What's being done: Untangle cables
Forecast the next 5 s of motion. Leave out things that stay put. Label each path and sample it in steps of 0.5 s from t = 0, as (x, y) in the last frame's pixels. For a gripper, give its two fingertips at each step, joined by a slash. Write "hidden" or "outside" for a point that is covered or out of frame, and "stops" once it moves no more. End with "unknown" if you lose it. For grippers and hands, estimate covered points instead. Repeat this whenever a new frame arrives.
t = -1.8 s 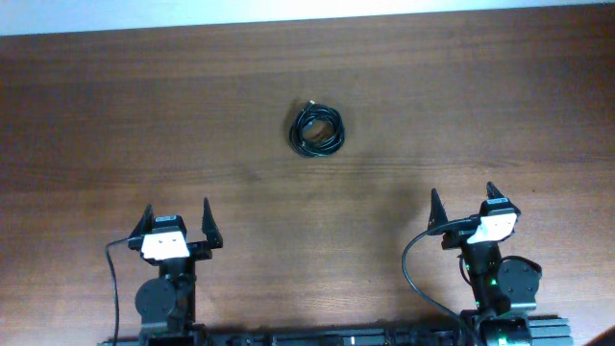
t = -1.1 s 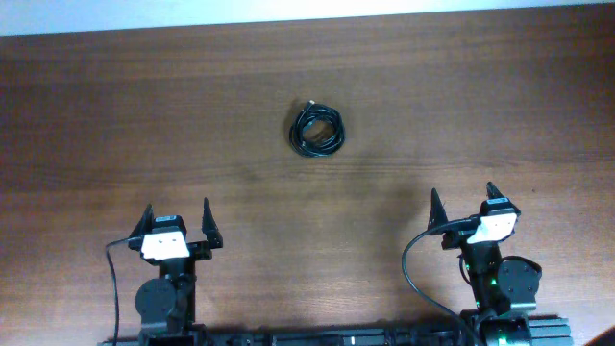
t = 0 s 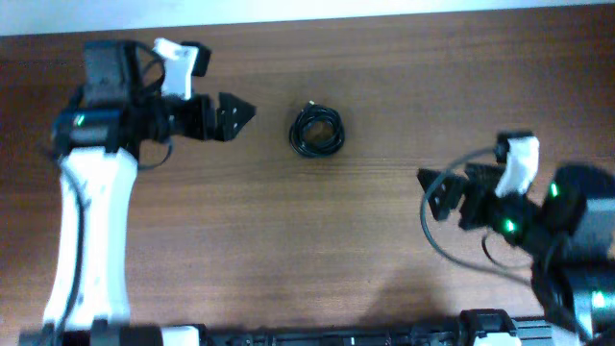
black cable: (316, 130) (316, 130) (322, 123) (329, 115) (329, 133) (336, 175) (319, 184) (306, 179) (306, 178) (313, 97) (269, 92)
black cable: (316, 130) (316, 130) (322, 125) (329, 120) (330, 137) (339, 187) (338, 200) (334, 195) (334, 195) (322, 137) (296, 151)
black cable: (316, 130) (316, 130) (320, 133) (323, 136) (330, 152) (339, 191) (332, 199) (325, 194) (326, 194) (288, 160) (257, 173)
robot's left gripper: (209, 107)/(250, 114) (283, 128)/(319, 126) (306, 130)/(306, 130) (309, 114)/(309, 114) (299, 128)/(300, 128) (264, 126)/(300, 122) (256, 130)/(302, 124) (271, 140)/(293, 137) (291, 154)/(297, 154) (297, 61)/(297, 61) outside
robot's right gripper: (423, 174)/(466, 168) (370, 201)/(413, 198) (369, 194)/(412, 196) (351, 120)/(380, 134) (359, 130)/(359, 130) (340, 84)/(340, 84) (335, 131)/(348, 141) (356, 156)/(386, 170) (358, 161)/(387, 176) (358, 164)/(388, 178) (360, 169)/(390, 184)

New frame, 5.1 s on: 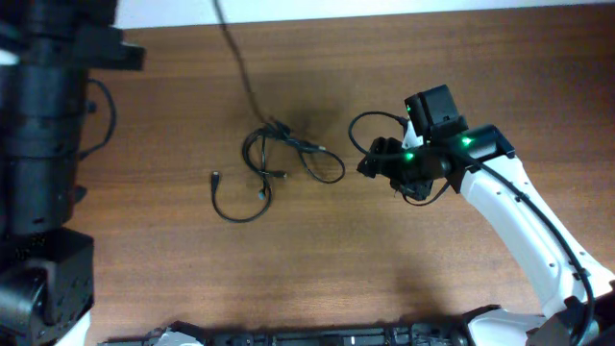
black cable: (258, 96) (244, 98) (230, 100) (225, 101) (223, 101) (221, 101) (218, 101) (193, 107) (137, 107) (154, 67) (154, 58)
black cable: (290, 159) (273, 162) (256, 165) (253, 165) (253, 165) (255, 163) (259, 161) (279, 162) (324, 171) stops
black cable: (252, 178) (247, 192) (243, 207) (242, 210) (242, 210) (243, 210) (243, 211) (252, 211) (272, 210) stops
robot's right gripper: (360, 169)/(390, 184) (345, 173)/(376, 183) (314, 164)/(344, 170) (264, 136)/(291, 143) (244, 150)/(267, 152) (243, 131)/(262, 133) (234, 138)/(253, 139) (318, 121)/(318, 121) (391, 142)/(391, 142) (308, 170)/(342, 174) (307, 177)/(348, 181)

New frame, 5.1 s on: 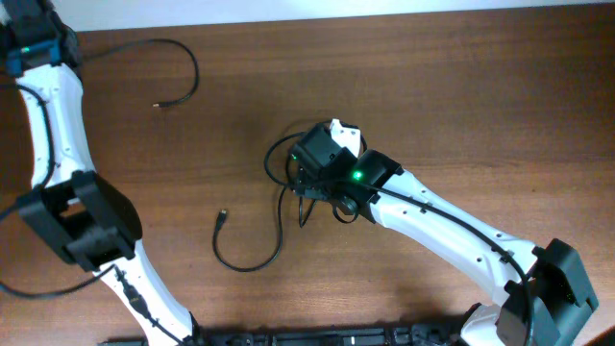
black cable: (149, 65) (187, 53) (197, 53) (143, 55) (89, 57) (24, 67) (75, 95) (69, 104) (69, 104) (101, 88) (99, 86)
robot's left gripper: outside (75, 90)/(118, 71) (217, 55)/(254, 57) (259, 79)/(277, 88) (215, 53)/(215, 53) (74, 49)/(79, 45) outside/(13, 141) (21, 212)/(57, 184) (46, 149)/(46, 149) (89, 56)/(94, 47) (55, 109)/(85, 79)
robot's right gripper: (306, 176)/(347, 180) (302, 182)/(348, 187) (367, 158)/(411, 175) (419, 152)/(464, 171) stops

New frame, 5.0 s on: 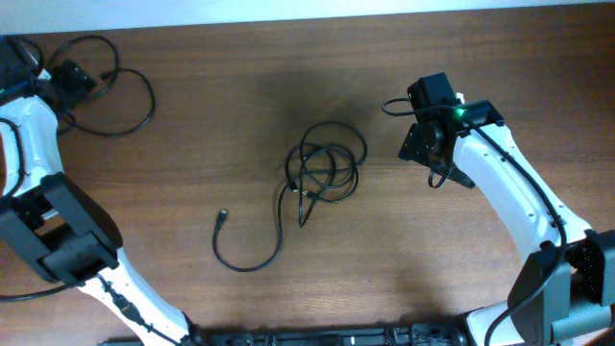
black cable: (99, 86) (99, 86) (99, 86) (65, 42) (95, 63) stops
robot's left gripper: (55, 109)/(85, 79) (85, 143)/(109, 121) (98, 145)/(114, 130) (102, 85)/(102, 85) (106, 91)/(112, 79) (207, 113)/(239, 94) (163, 129)/(206, 109) stops

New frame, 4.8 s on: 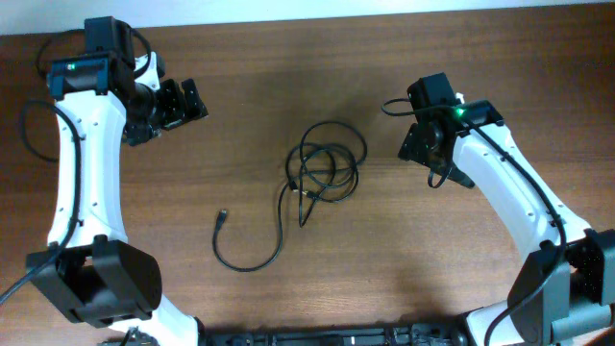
black cable: (327, 165) (327, 165) (327, 165) (327, 165) (327, 165) (322, 151) (326, 132) (329, 113) (319, 89) (178, 103) (103, 143)
black cable: (279, 209) (279, 209) (279, 209) (279, 209) (279, 209) (279, 207) (308, 204) (338, 202) (362, 210) (362, 230) (362, 230)
robot's left gripper: (163, 131)/(207, 112) (163, 132)/(207, 113) (173, 131)/(217, 113) (264, 147)/(305, 145) (291, 142)/(319, 143) (304, 129)/(304, 129) outside (289, 48)/(289, 48) (286, 55)/(286, 55) outside outside
robot's right gripper: (418, 153)/(463, 172) (423, 147)/(467, 166) (430, 128)/(468, 157) (436, 125)/(474, 157) stops

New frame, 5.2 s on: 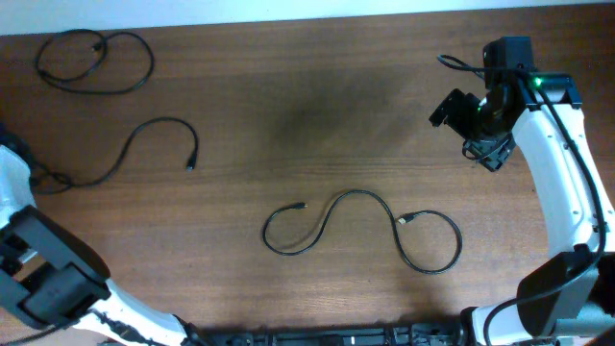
black cable: (104, 157) (113, 154) (110, 154) (109, 153) (108, 152) (108, 151) (106, 151) (106, 151) (106, 151) (103, 152) (91, 157)
robot's left gripper: outside outside/(29, 128) (27, 203)/(61, 168) (39, 228)/(57, 196) (34, 189)/(47, 163) (133, 133)/(147, 99) (187, 150)/(226, 135) (187, 153)/(227, 140) (188, 147)/(227, 134) (202, 134)/(213, 131) (164, 133)/(164, 133)

